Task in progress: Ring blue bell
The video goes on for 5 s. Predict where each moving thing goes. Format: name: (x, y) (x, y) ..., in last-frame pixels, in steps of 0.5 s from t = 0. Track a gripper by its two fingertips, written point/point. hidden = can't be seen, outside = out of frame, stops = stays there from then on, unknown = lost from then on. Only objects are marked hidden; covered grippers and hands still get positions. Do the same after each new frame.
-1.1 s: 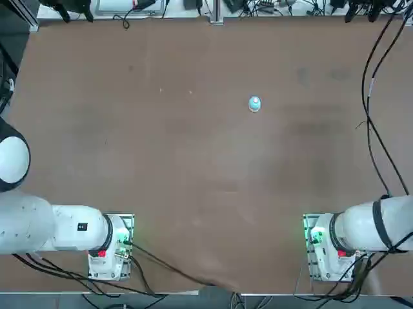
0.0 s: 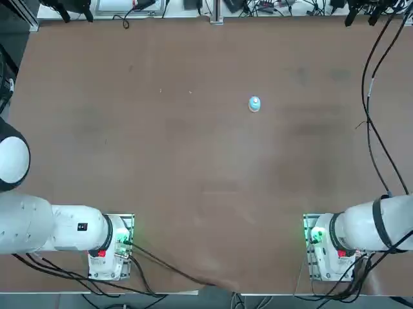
right gripper: (347, 26)/(371, 24) (347, 29)/(369, 28) (348, 32)/(368, 32) (350, 36)/(360, 36) (348, 39)/(354, 39) (315, 53)/(319, 53) (289, 66)/(293, 67) (276, 77)/(279, 79) (262, 85)/(265, 86) (254, 93)/(257, 93) (254, 97)/(257, 97)

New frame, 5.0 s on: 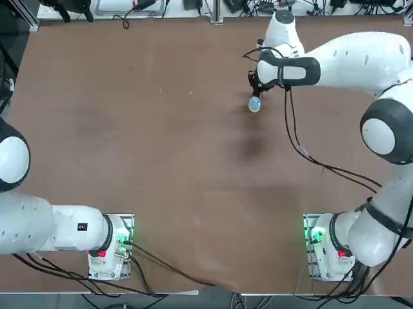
right gripper: (254, 97)/(257, 97) (255, 99)/(258, 99) (254, 100)/(258, 101) (254, 102)/(257, 102) (253, 101)/(256, 102) (254, 96)/(257, 97) (273, 80)/(277, 81) (292, 63)/(296, 65) (320, 48)/(325, 49) (345, 39)/(354, 41) (354, 31)/(372, 35)

